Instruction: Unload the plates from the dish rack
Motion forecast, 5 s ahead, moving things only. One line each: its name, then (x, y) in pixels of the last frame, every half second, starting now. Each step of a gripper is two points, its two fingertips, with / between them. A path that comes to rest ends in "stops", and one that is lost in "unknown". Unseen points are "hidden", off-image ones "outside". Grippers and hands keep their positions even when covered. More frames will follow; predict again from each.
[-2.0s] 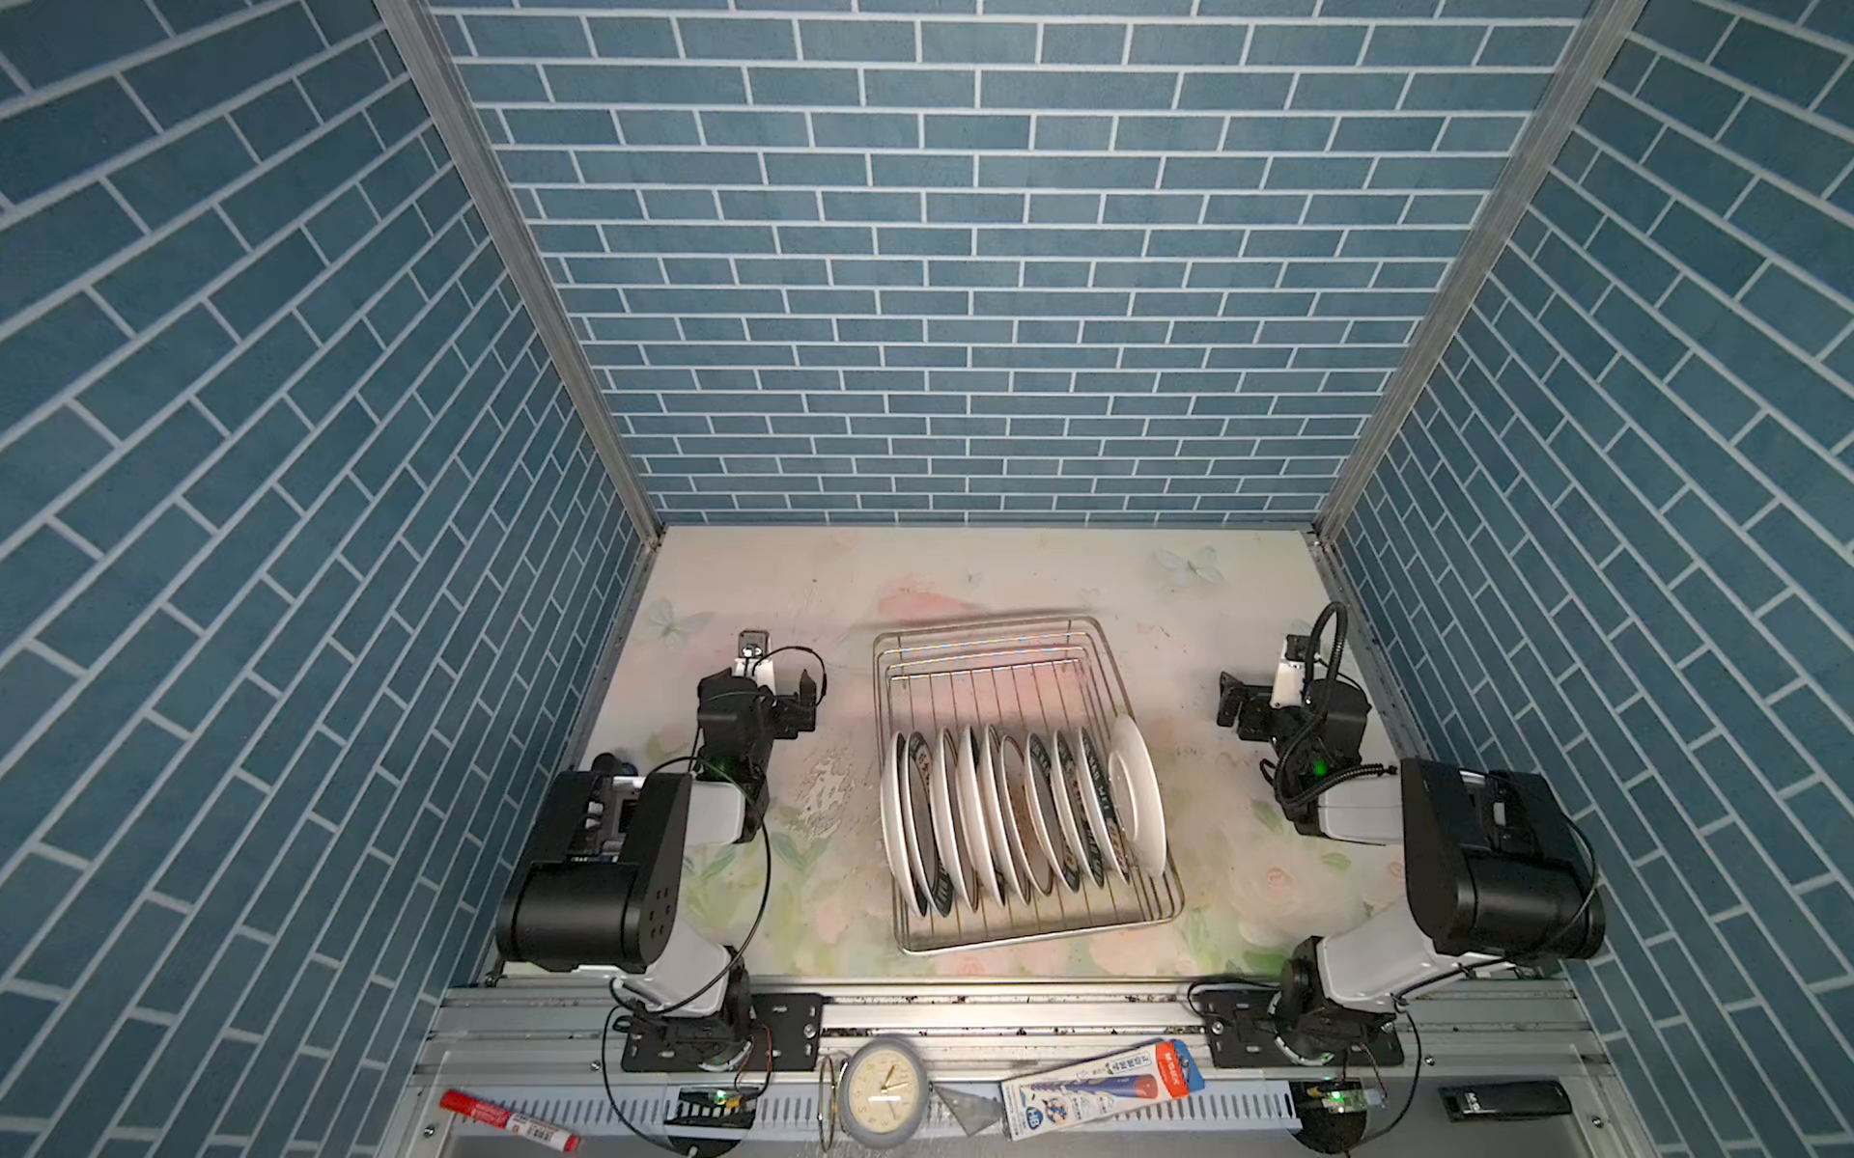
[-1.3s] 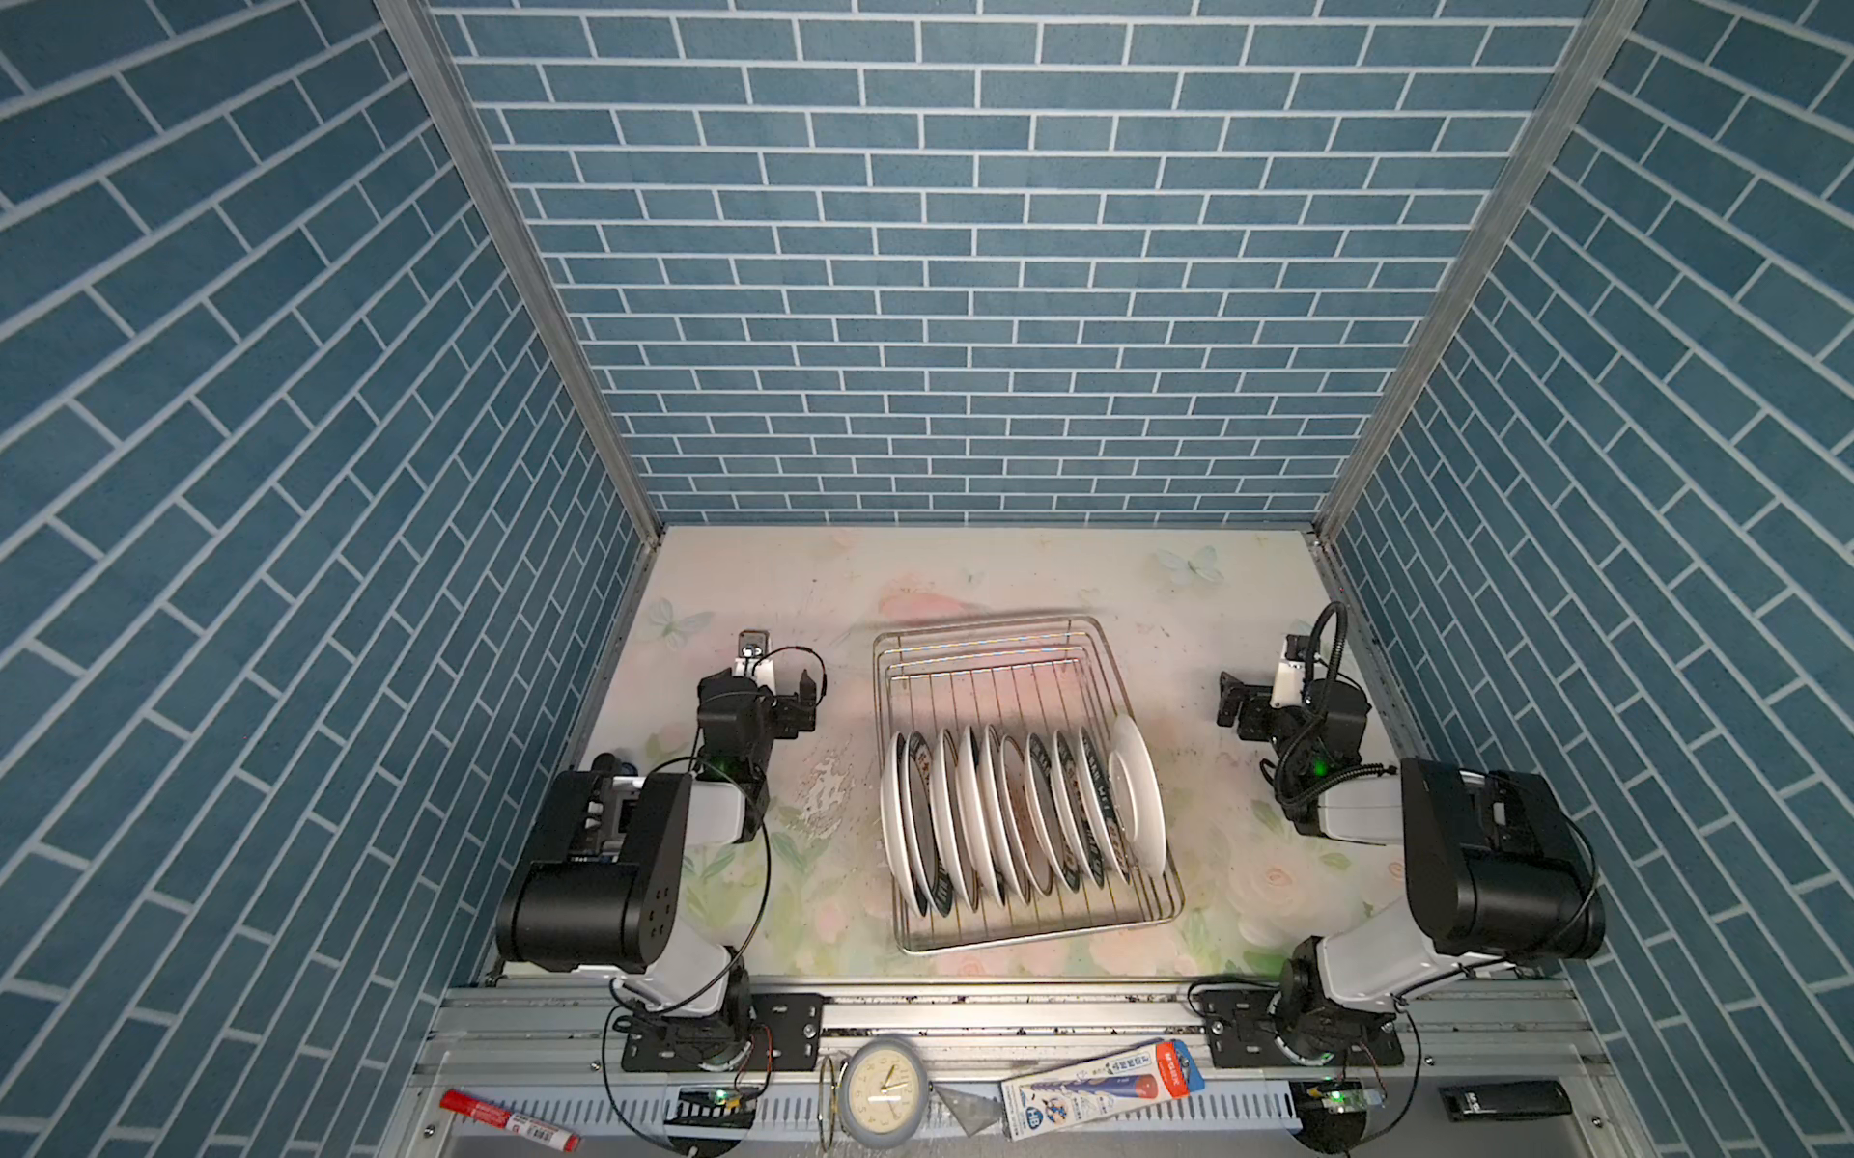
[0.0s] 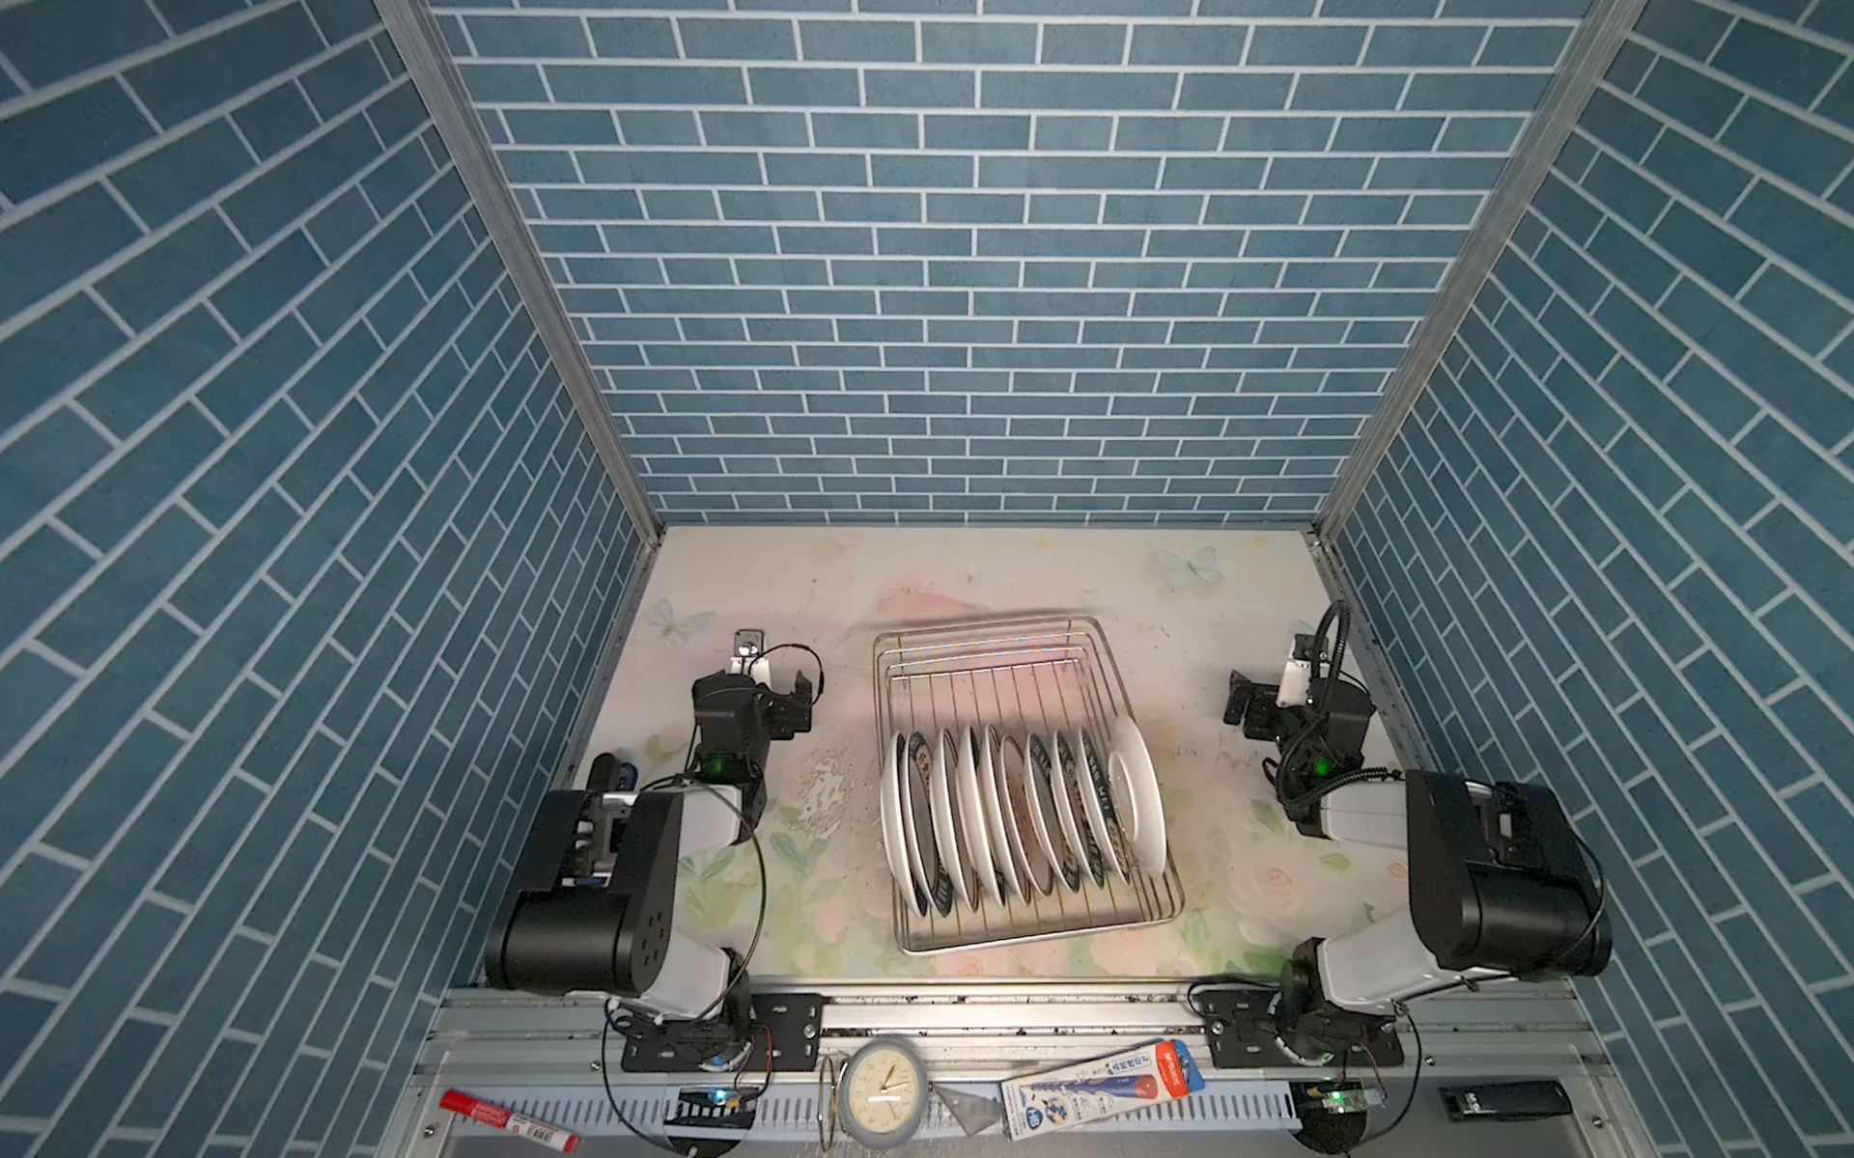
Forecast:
wire dish rack: (1020, 776) (1020, 776) (1020, 776) (1020, 776) (1020, 776) (1020, 776) (1023, 776) (1049, 764) (1078, 764) stops
white plate with orange sunburst: (1139, 796) (1139, 796) (1139, 796) (1139, 796) (1139, 796) (1139, 796) (1141, 796) (1168, 808) (1188, 823) stops
white plate with dark green rim: (1107, 802) (1107, 802) (1107, 802) (1107, 802) (1107, 802) (1107, 802) (1109, 802) (1134, 807) (1154, 814) stops
left gripper: (805, 672)/(805, 692) (793, 646)/(798, 679) (796, 642)/(805, 685) (822, 663)/(834, 712) (849, 666)/(860, 712) (886, 643)/(898, 686) (921, 622)/(930, 666) (984, 596)/(988, 637) (1040, 582)/(1045, 623) (1048, 581)/(1048, 622) (1012, 565)/(1014, 609)
right gripper: (1231, 675)/(1225, 718) (1247, 638)/(1240, 684) (1241, 633)/(1238, 675) (1205, 667)/(1214, 700) (1188, 672)/(1202, 698) (1188, 657)/(1202, 683) (1194, 663)/(1208, 686) (1186, 644)/(1196, 664) (1175, 619)/(1187, 639) (1155, 628)/(1170, 648) (1154, 628)/(1171, 648)

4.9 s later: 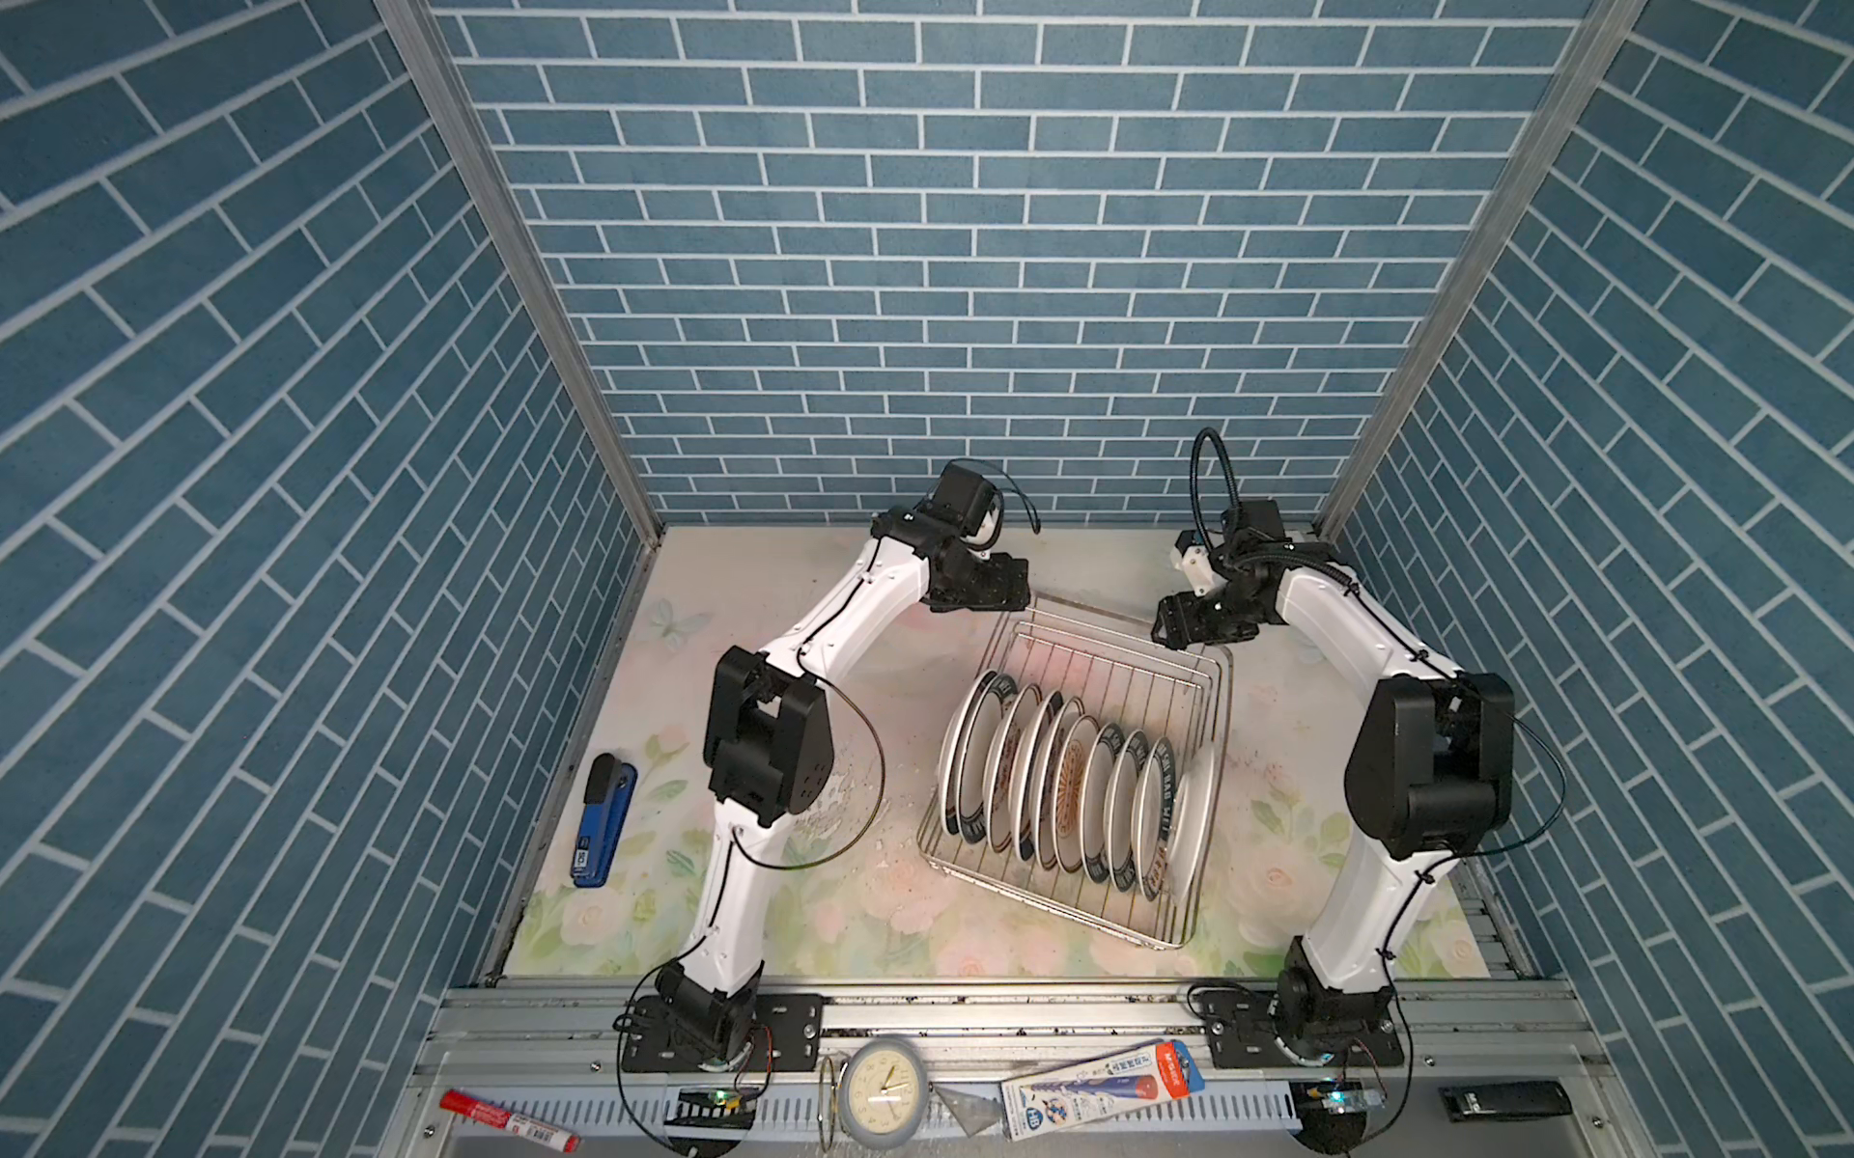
wire dish rack: (1081, 764) (1081, 764) (1081, 764) (1079, 761) (1071, 742) (1069, 709) (1095, 666) (1121, 648) stops
white plate with orange sunburst: (1191, 825) (1191, 825) (1191, 825) (1187, 821) (1168, 800) (1141, 773) (1130, 735) (1112, 718) (1099, 715) (1086, 711) (1080, 700)
white plate with dark green rim: (1156, 816) (1156, 816) (1156, 816) (1153, 812) (1138, 792) (1118, 764) (1112, 724) (1101, 703) (1092, 699) (1083, 695) (1082, 684)
left gripper: (1025, 562)/(1028, 605) (955, 595)/(956, 644) (894, 694)/(900, 746) (890, 747)/(896, 802) (894, 747)/(900, 802) (898, 744)/(904, 796) (918, 721)/(924, 770) (944, 683)/(953, 727) (952, 663)/(960, 705) (960, 643)/(966, 684) (970, 623)/(978, 664)
right gripper: (1153, 628)/(1170, 648) (1156, 628)/(1173, 648) (1160, 629)/(1174, 648) (1164, 629)/(1179, 646) (1162, 619)/(1179, 636) (1173, 608)/(1191, 625) (1220, 605)/(1234, 622) (1254, 631)/(1266, 651) (1259, 661)/(1270, 681) (1263, 691)/(1275, 711) (1270, 709)/(1281, 730)

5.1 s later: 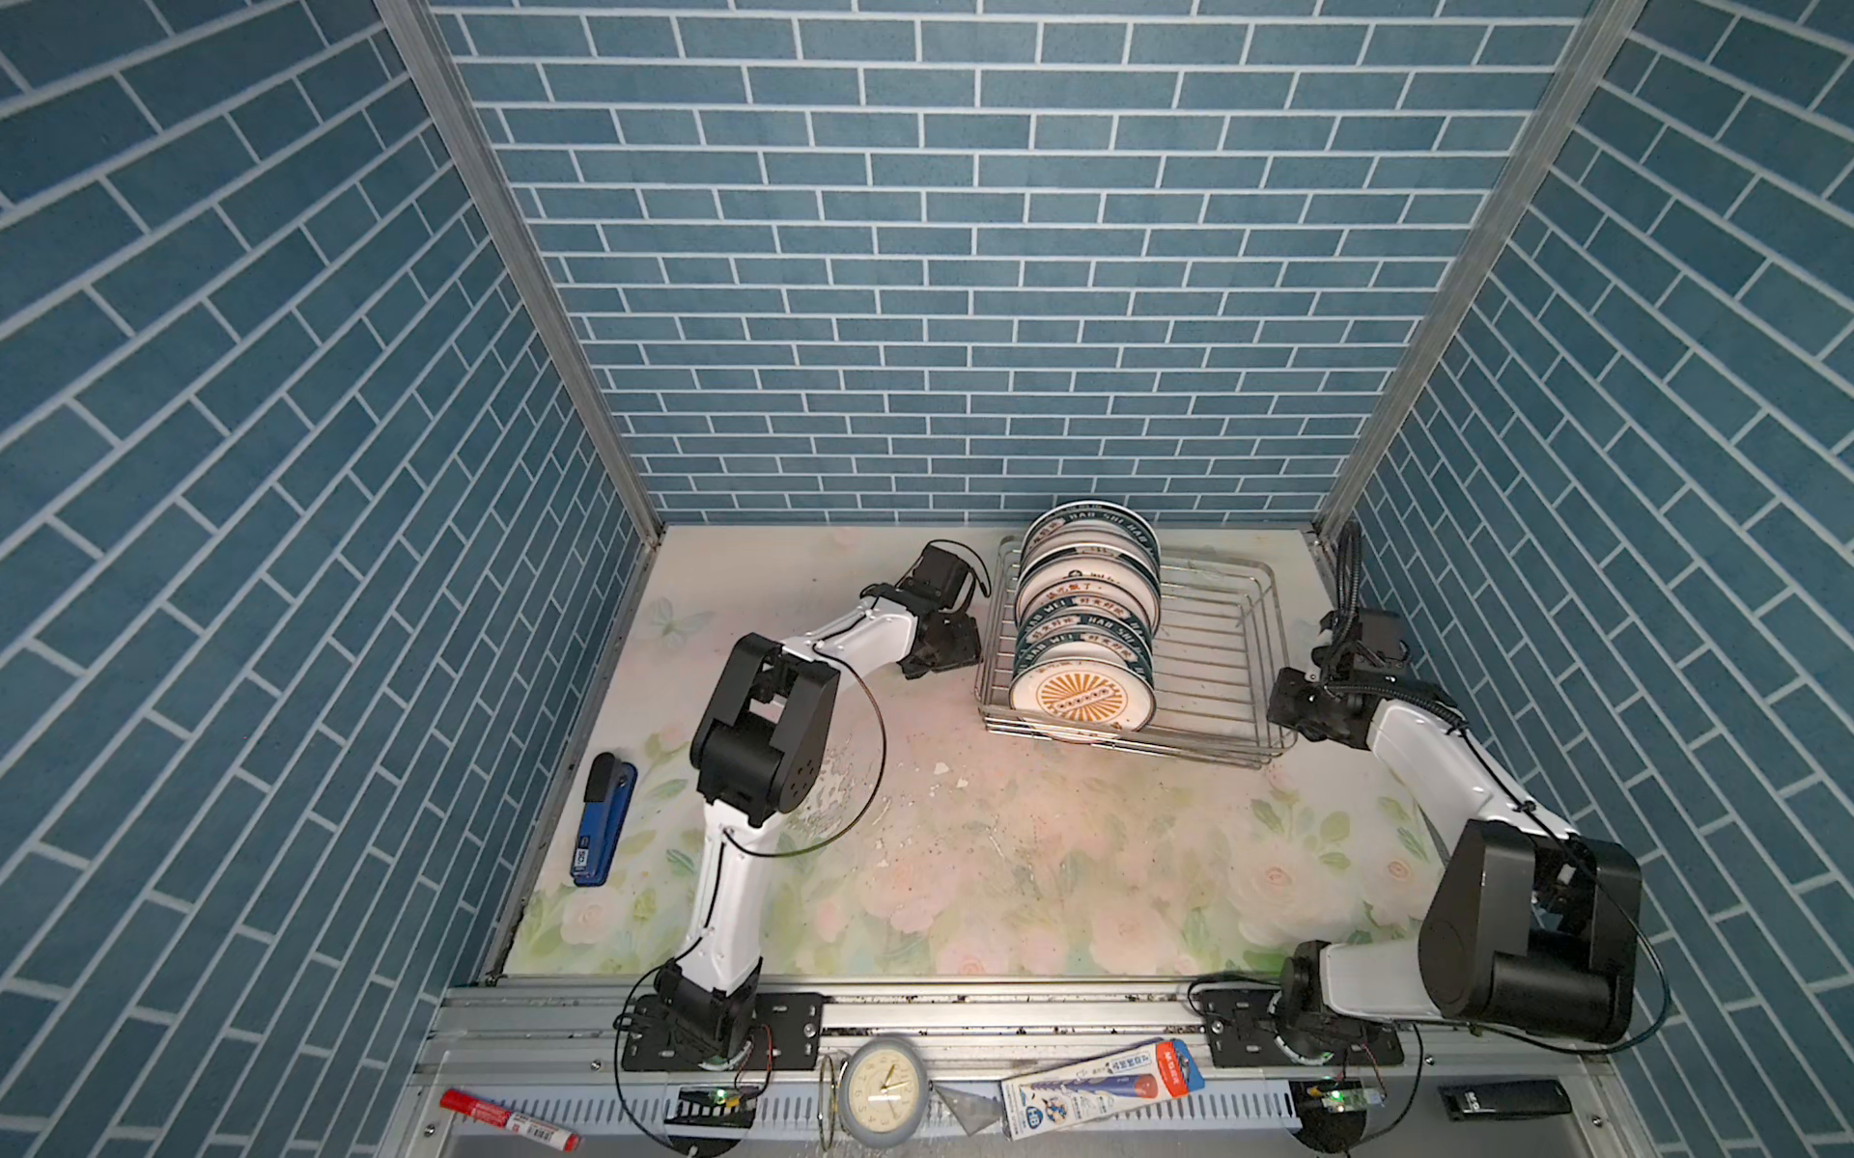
wire dish rack: (1136, 648) (1156, 637) (1170, 631) (1177, 634) (1182, 637) (1185, 642) (1177, 629) stops
white plate with orange sunburst: (1081, 695) (1098, 672) (1112, 660) (1115, 663) (1115, 663) (1113, 666) (1091, 639) (1083, 625) stops
white plate with dark green rim: (1083, 680) (1101, 657) (1115, 646) (1119, 648) (1121, 648) (1121, 651) (1099, 627) (1092, 614) stops
left gripper: (973, 620)/(982, 660) (999, 593)/(1005, 631) (1011, 596)/(1017, 634) (1004, 602)/(1010, 643) (986, 613)/(992, 656) (1004, 633)/(1010, 679) (1016, 623)/(1022, 664) (1023, 614)/(1028, 654) (994, 628)/(999, 672) (965, 634)/(970, 680) (936, 636)/(941, 685)
right gripper: (1272, 709)/(1283, 730) (1286, 701)/(1298, 721) (1301, 695)/(1309, 715) (1307, 709)/(1315, 729) (1307, 720)/(1315, 740) (1307, 737)/(1315, 757) (1274, 711)/(1283, 731) (1263, 695)/(1275, 721) (1257, 689)/(1269, 715) (1248, 695)/(1263, 715) (1248, 668)/(1258, 696)

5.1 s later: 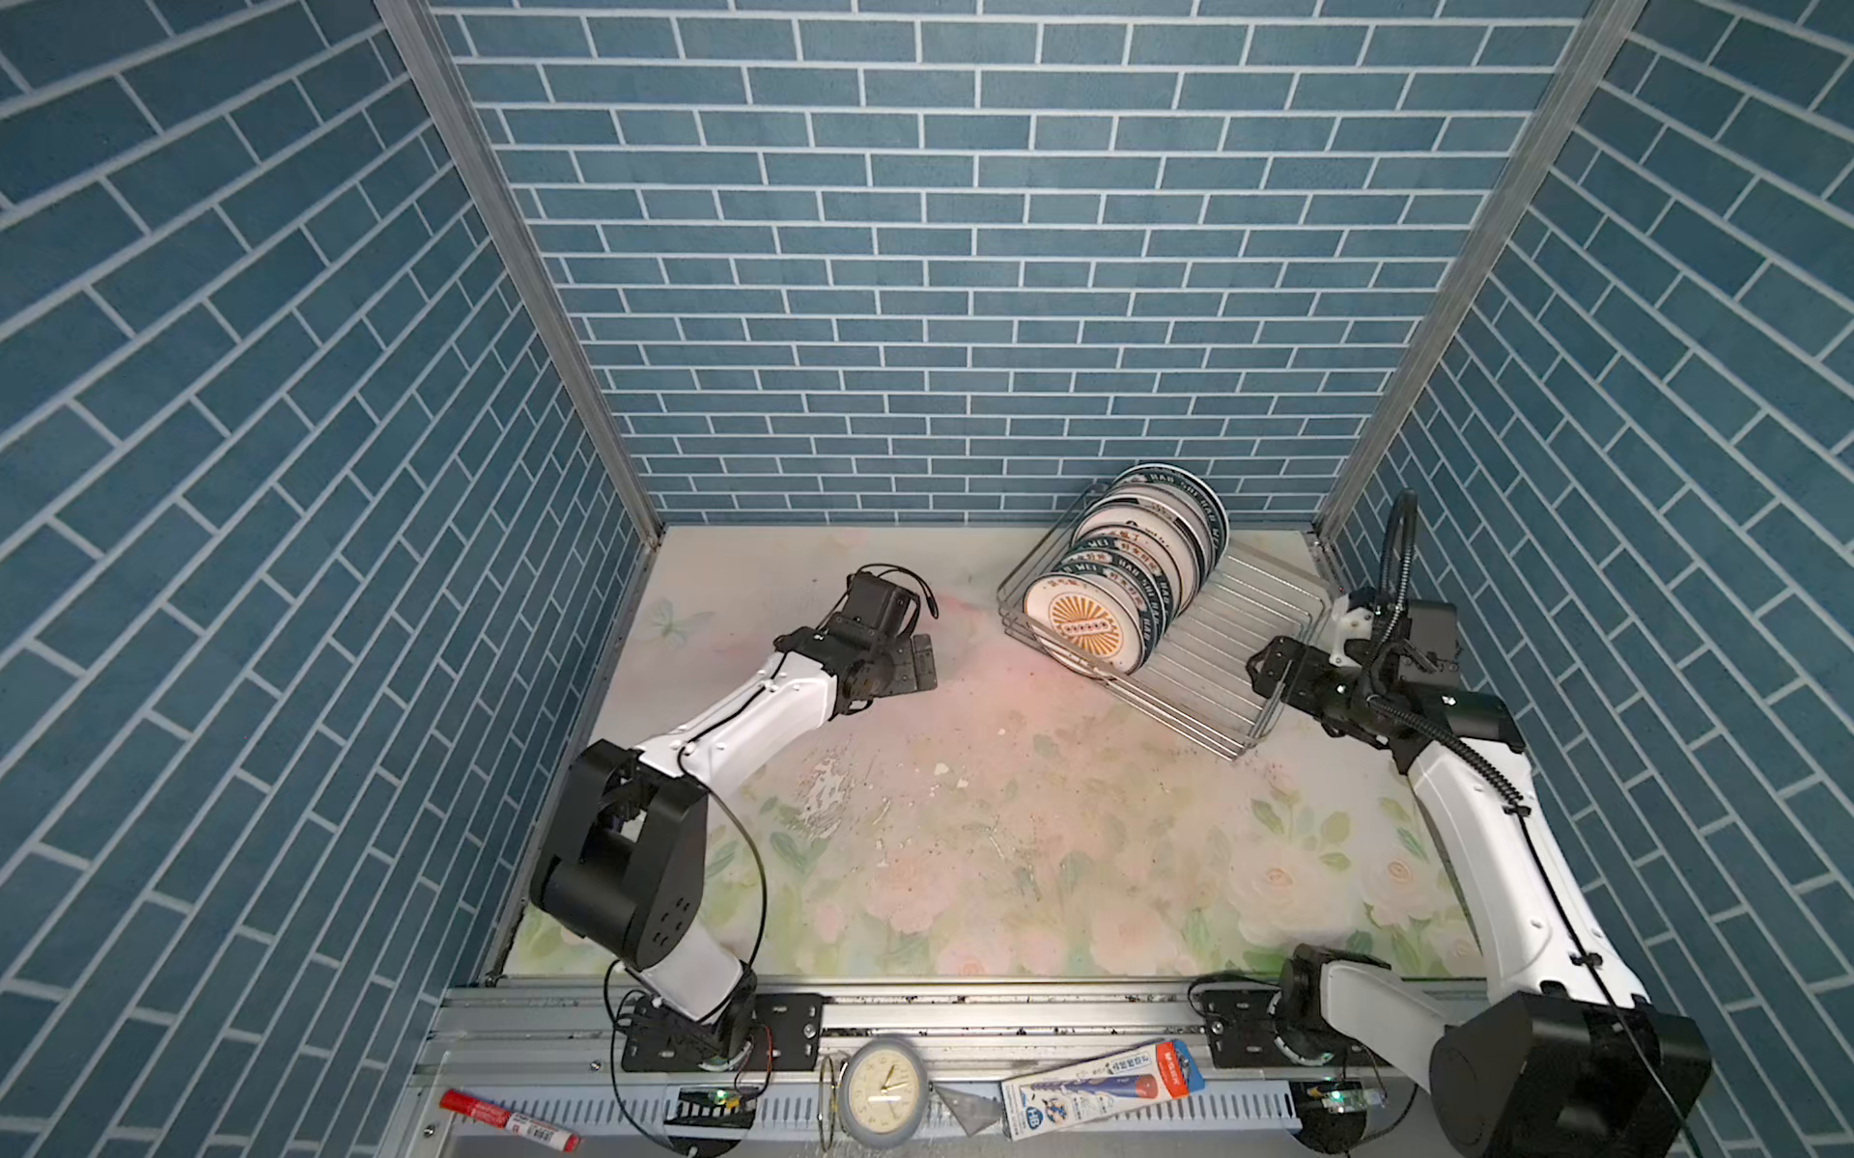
white plate with orange sunburst: (1083, 625) (1083, 625) (1083, 625) (1083, 625) (1083, 625) (1080, 624) (1079, 626) (1091, 610) (1102, 558) (1099, 552) (1060, 574)
left gripper: (930, 637)/(936, 686) (905, 653)/(911, 705) (898, 660)/(904, 715) (888, 664)/(894, 719) (881, 670)/(887, 724) (878, 673)/(884, 725) (879, 673)/(884, 724) (881, 675)/(885, 724) (883, 677)/(889, 726) (893, 661)/(901, 715) (912, 652)/(914, 700)
right gripper: (1248, 663)/(1257, 692) (1161, 626)/(1177, 663) (1115, 628)/(1136, 666) (1107, 614)/(1130, 654) (1101, 605)/(1124, 644) (1097, 603)/(1118, 636) (1100, 612)/(1116, 636) (1113, 610)/(1127, 630) (1129, 579)/(1141, 597) (1137, 562)/(1147, 579) (1099, 583)/(1106, 597)

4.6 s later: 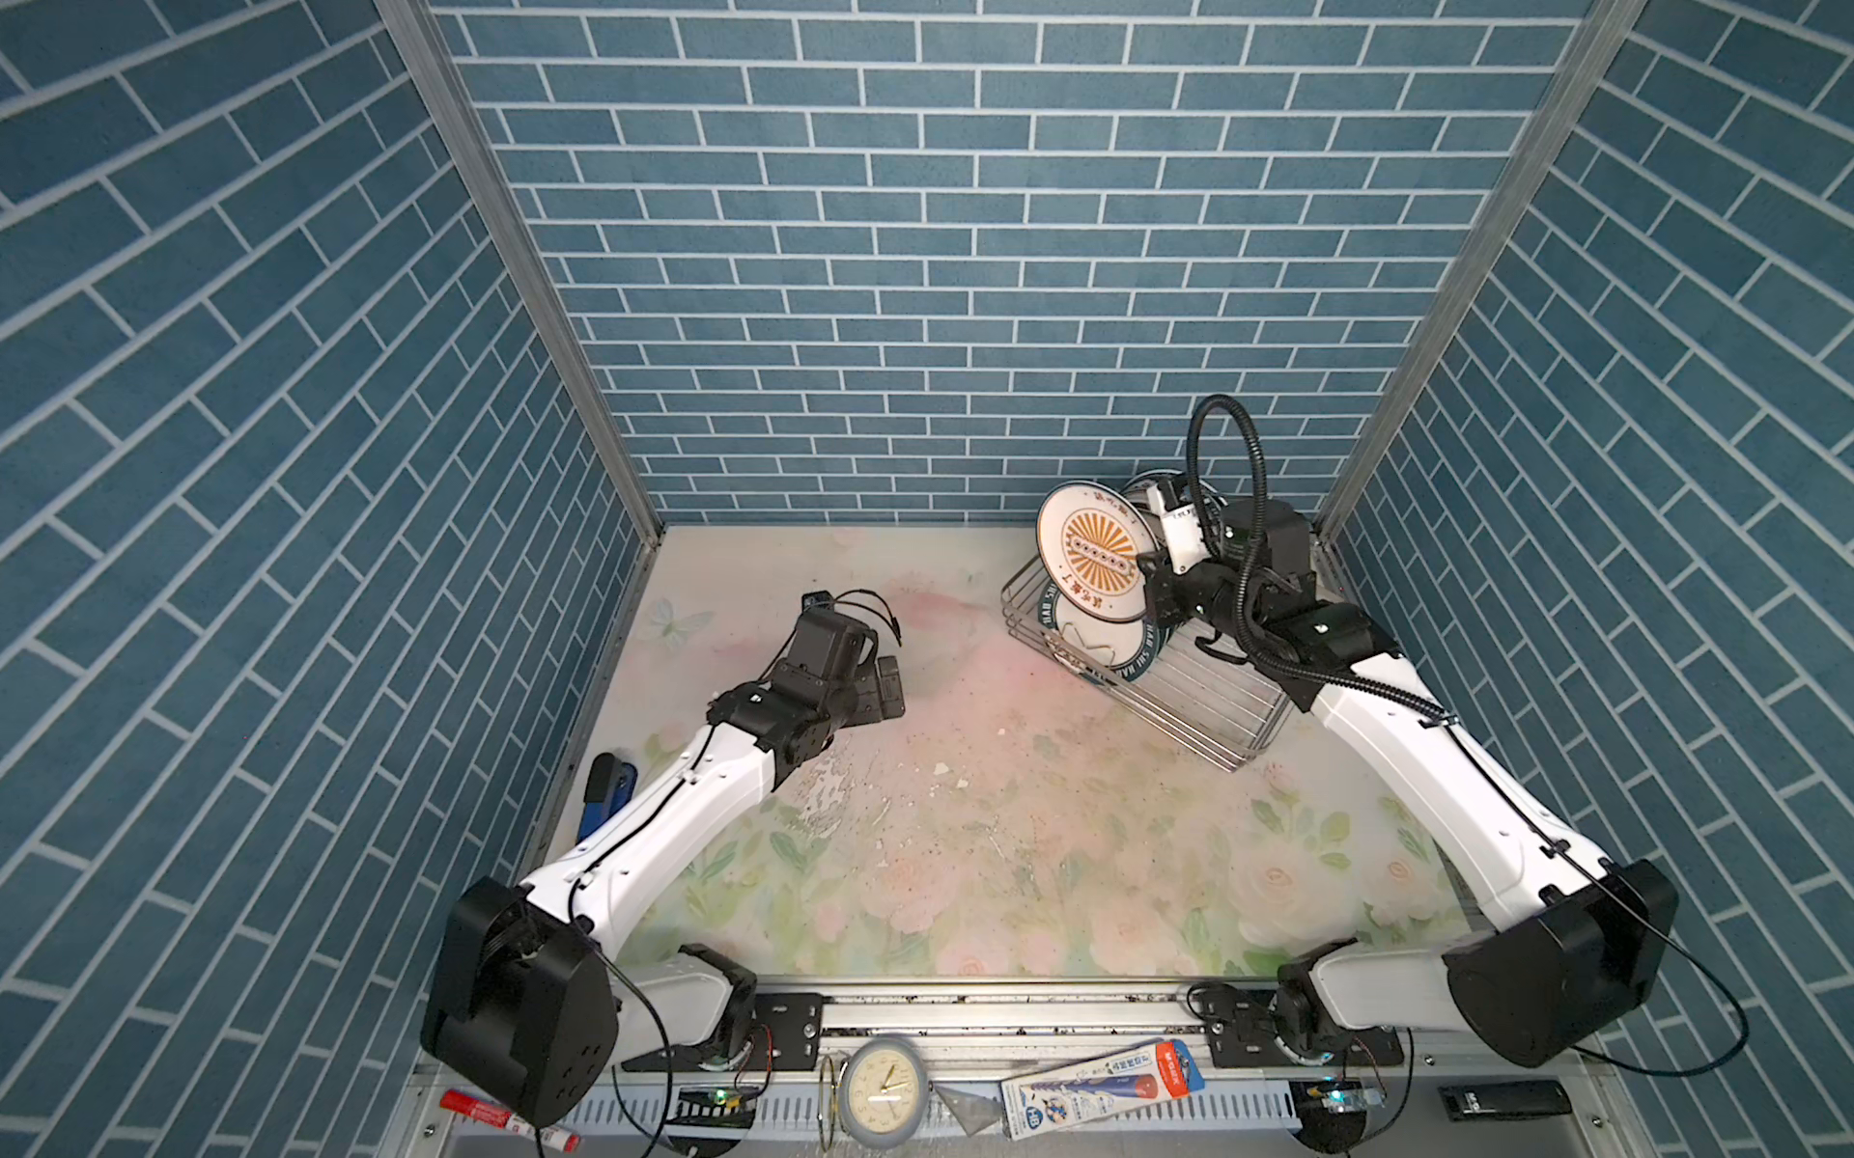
white plate with orange sunburst: (1098, 553) (1050, 579) (1007, 601) (980, 618) (965, 625) (953, 628) (944, 629) (904, 632) (847, 637) (815, 648) (807, 653)
left gripper: (895, 657)/(904, 712) (917, 651)/(917, 697) (938, 641)/(927, 676) (939, 631)/(930, 649) (929, 632)/(923, 642) (918, 637)/(913, 646) (906, 637)/(903, 646) (867, 642)/(863, 651) (813, 649)/(810, 657) (786, 659)/(781, 668) (781, 664)/(776, 673)
right gripper: (1139, 559)/(1147, 576) (1089, 589)/(1095, 602) (1047, 613)/(1053, 624) (1019, 629)/(1024, 639) (1003, 635)/(1009, 644) (991, 637)/(997, 646) (978, 633)/(984, 645) (972, 631)/(981, 648) (982, 645)/(999, 669) (1018, 673)/(1041, 711) (1059, 665)/(1081, 712)

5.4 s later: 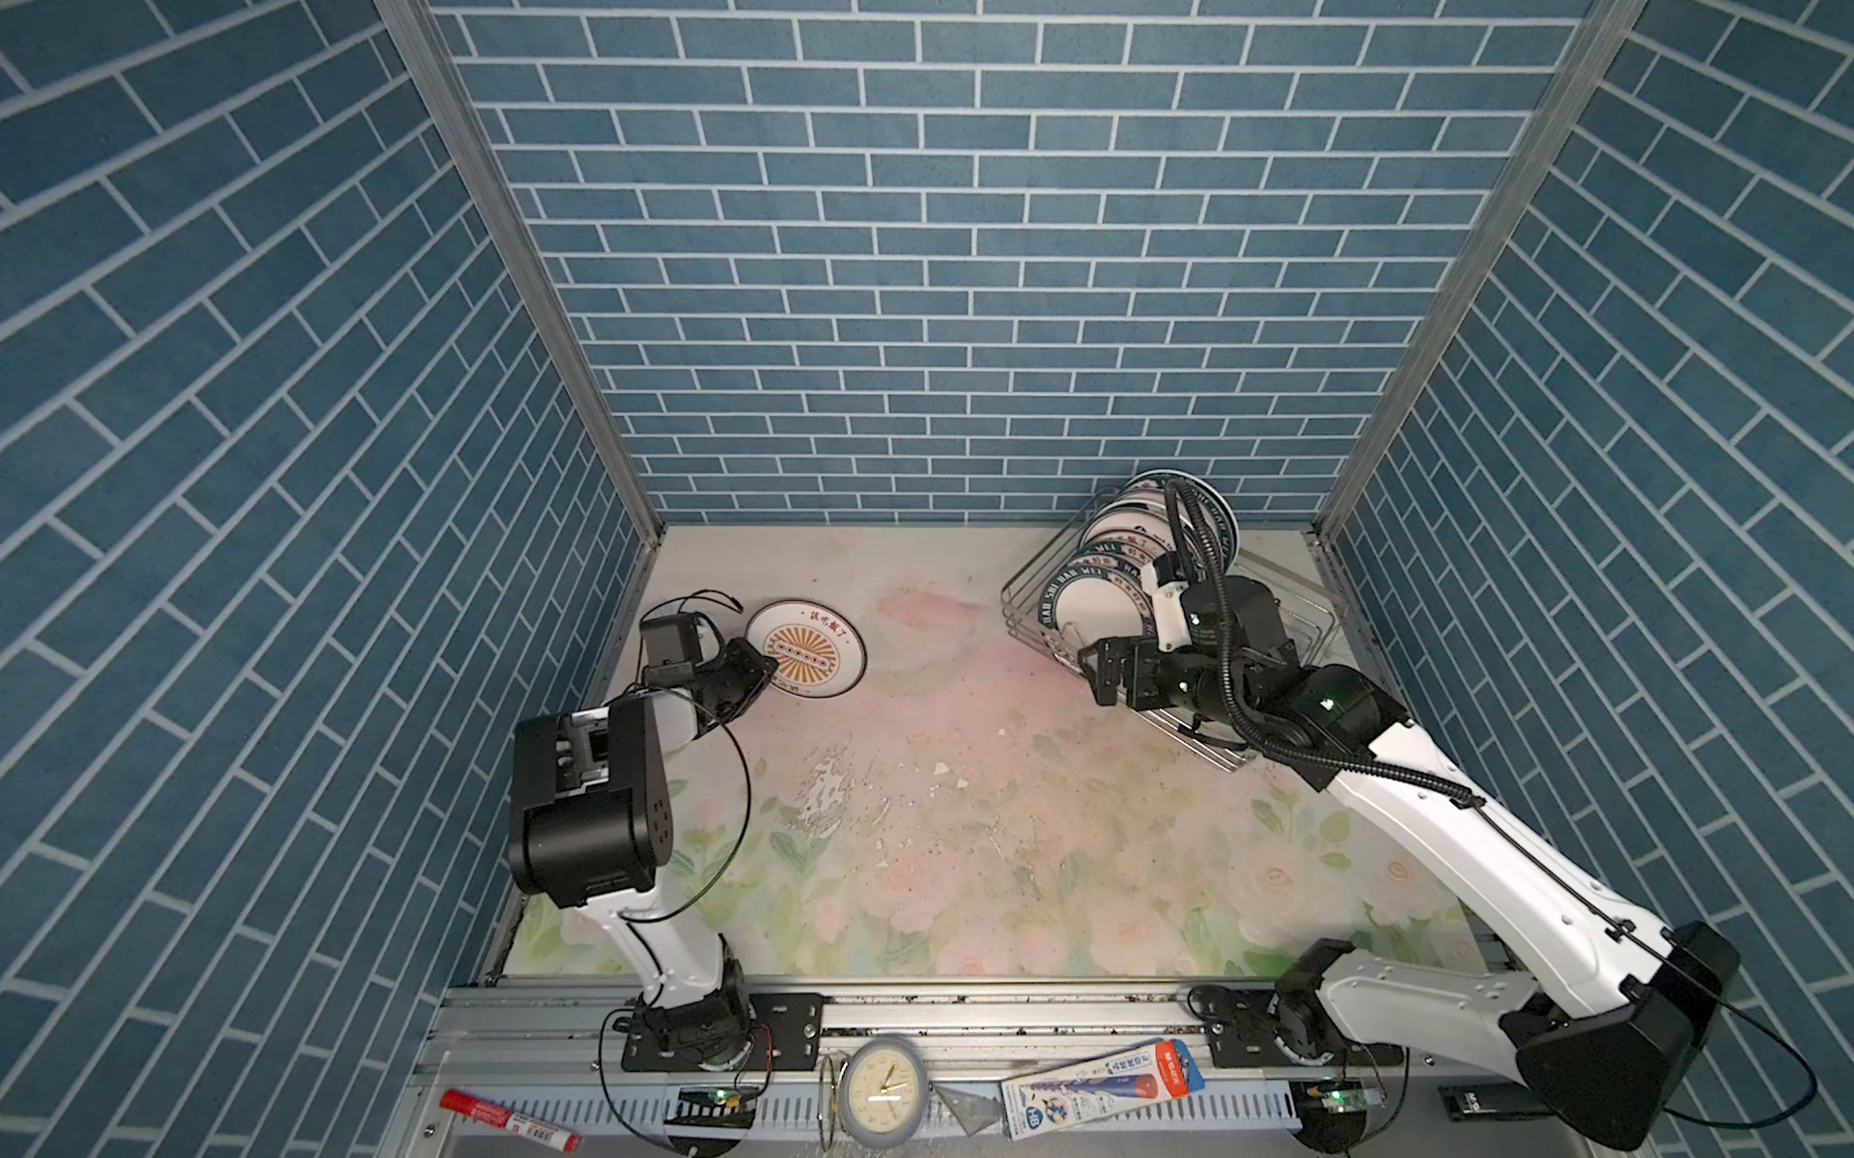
white plate with dark green rim: (1101, 620) (1101, 620) (1101, 620) (1101, 620) (1101, 620) (1101, 620) (1101, 620) (1100, 619) (1096, 616) (1095, 606) (1119, 552)
left gripper: (776, 660)/(773, 669) (782, 666)/(776, 675) (782, 660)/(773, 677) (768, 668)/(777, 691) (778, 671)/(797, 701) (809, 669)/(829, 706) stops
right gripper: (1081, 654)/(1098, 703) (1109, 643)/(1121, 692) (1127, 637)/(1139, 686) (1113, 617)/(1123, 664) (1107, 604)/(1118, 647) (1107, 597)/(1124, 632) (1115, 600)/(1132, 631) (1121, 603)/(1138, 630) (1119, 606)/(1135, 628) (1122, 602)/(1136, 619) (1149, 557)/(1161, 574)

